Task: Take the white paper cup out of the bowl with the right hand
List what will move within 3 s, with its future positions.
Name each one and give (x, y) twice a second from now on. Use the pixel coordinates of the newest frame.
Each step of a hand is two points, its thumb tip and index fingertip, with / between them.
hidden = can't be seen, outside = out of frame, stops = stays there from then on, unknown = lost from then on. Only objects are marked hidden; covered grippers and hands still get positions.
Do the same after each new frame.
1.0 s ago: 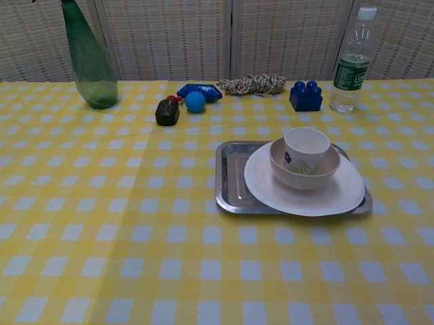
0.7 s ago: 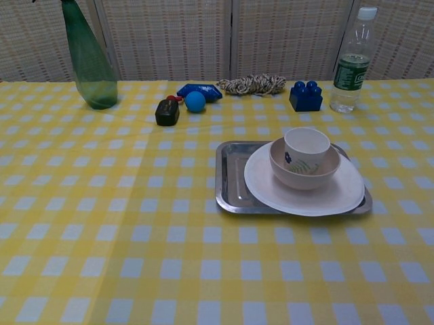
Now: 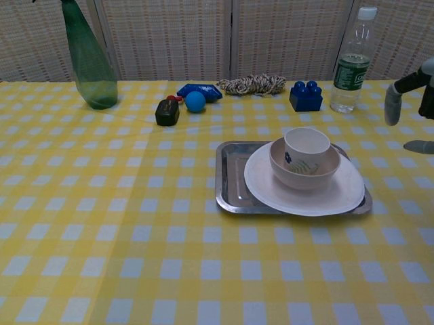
white paper cup with floral print: (306, 153) (306, 153) (306, 153) (305, 150) (296, 127) (219, 151) (195, 180)
five-fingered robot hand: (405, 146)/(392, 123) (340, 161)/(328, 141) (326, 164)/(317, 145) (315, 160)/(317, 150) (304, 148)/(314, 138) (230, 173)/(239, 162) (212, 195)/(205, 183)

